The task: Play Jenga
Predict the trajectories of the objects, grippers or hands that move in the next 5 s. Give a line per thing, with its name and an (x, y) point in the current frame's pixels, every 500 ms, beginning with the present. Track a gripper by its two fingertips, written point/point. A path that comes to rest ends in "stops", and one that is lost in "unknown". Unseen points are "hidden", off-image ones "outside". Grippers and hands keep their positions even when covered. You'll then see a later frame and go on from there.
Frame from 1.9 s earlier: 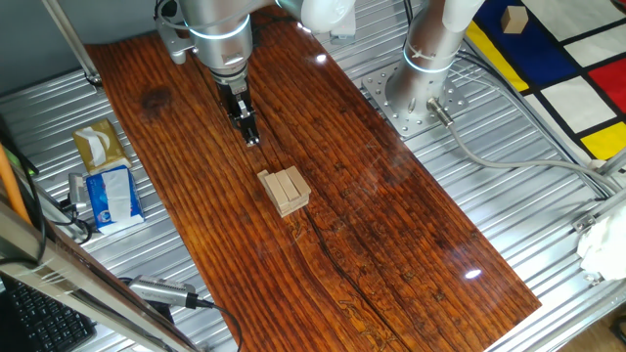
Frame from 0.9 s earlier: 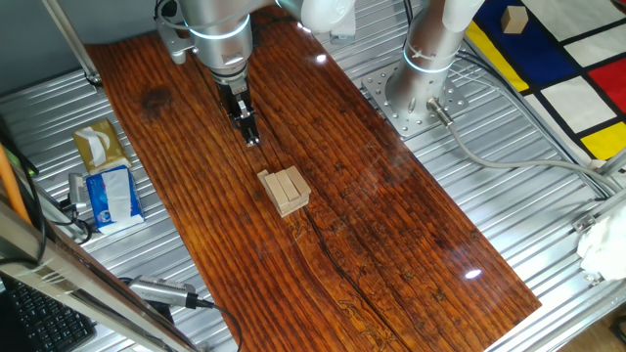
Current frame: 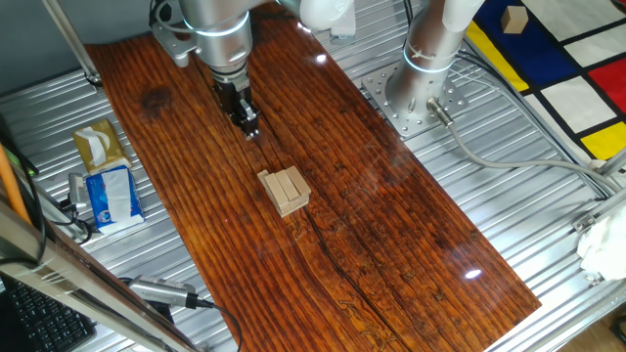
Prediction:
gripper: (249, 137)/(235, 120) (243, 132)/(240, 129) (242, 130)/(242, 130) (242, 130)/(242, 130) (242, 130)/(242, 130) (241, 134)/(241, 134) (240, 138)/(240, 138) stops

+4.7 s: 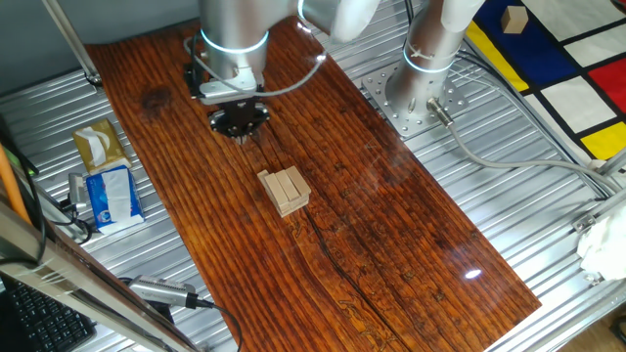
gripper: (239, 140)/(239, 140) (239, 141)/(239, 141) (240, 141)/(240, 141) (239, 141)/(239, 141) (240, 141)/(240, 141) (240, 141)/(240, 141) (240, 141)/(240, 141) (248, 146)/(248, 146) (255, 149)/(255, 149) (255, 152)/(255, 152) (258, 154)/(251, 157)

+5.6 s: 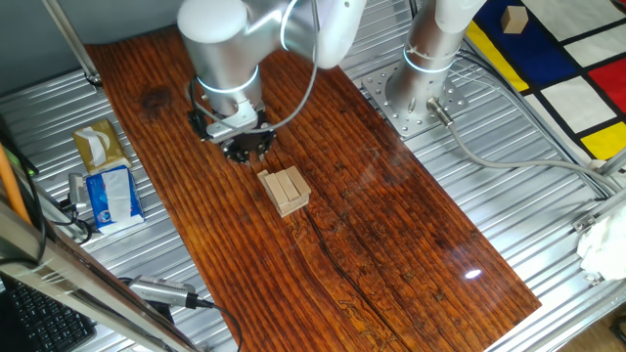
gripper: (257, 160)/(250, 163) (258, 165)/(250, 168) (258, 167)/(251, 171) (259, 170)/(252, 174) (260, 172)/(253, 176) stops

